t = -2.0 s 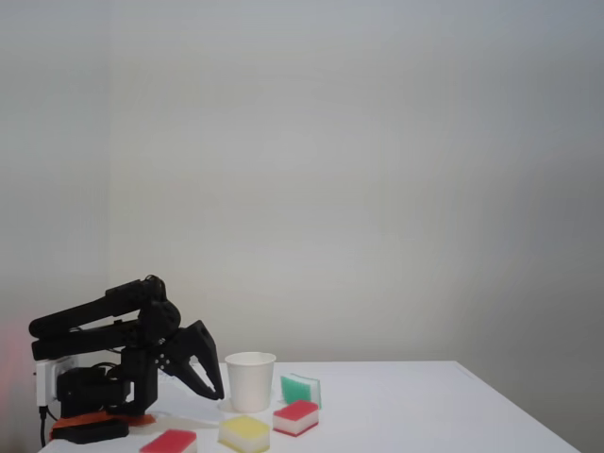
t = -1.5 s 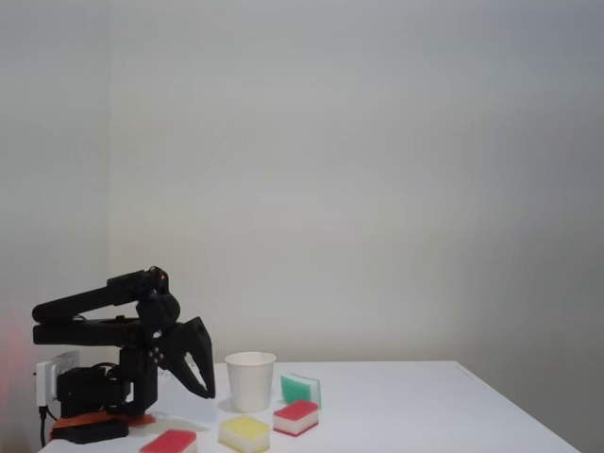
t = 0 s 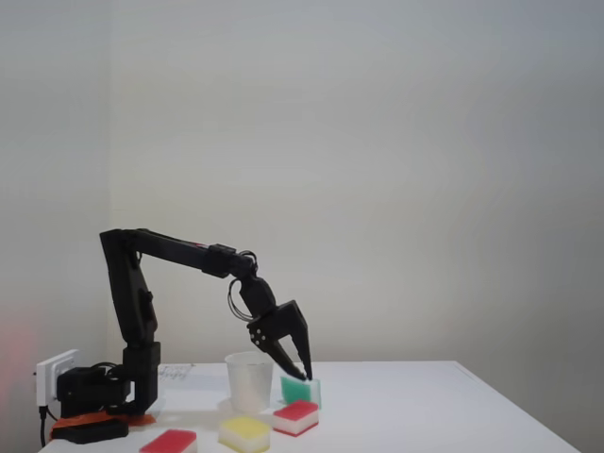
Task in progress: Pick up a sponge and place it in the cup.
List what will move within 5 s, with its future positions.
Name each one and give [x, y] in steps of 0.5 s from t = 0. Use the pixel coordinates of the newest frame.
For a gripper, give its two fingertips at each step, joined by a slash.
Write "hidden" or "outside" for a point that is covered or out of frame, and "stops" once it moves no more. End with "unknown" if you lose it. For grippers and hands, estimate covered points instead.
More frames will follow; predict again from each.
red and white sponge: [295, 418] [295, 418] [295, 418] [303, 418] [311, 418] [299, 373] [282, 342] [268, 339] [257, 347] [251, 369] [251, 370]
black gripper: [305, 379]/[311, 379] [277, 395]/[308, 385] [270, 410]/[313, 399] [285, 416]/[322, 413] [299, 414]/[323, 413] [289, 367]/[307, 366] [272, 336]/[289, 336] [258, 334]/[275, 333] [238, 338]/[265, 336] [211, 349]/[261, 344] [248, 336]/[257, 335]

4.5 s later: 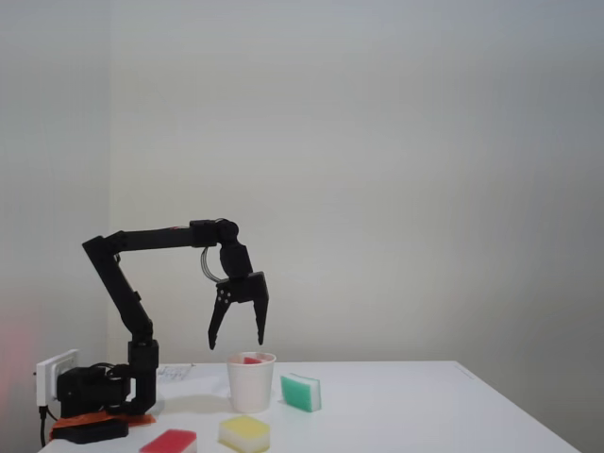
black gripper: [211, 349]/[261, 344] [248, 336]/[257, 335] [236, 352]/[241, 351] [222, 387]/[228, 386] [217, 406]/[223, 406] stops

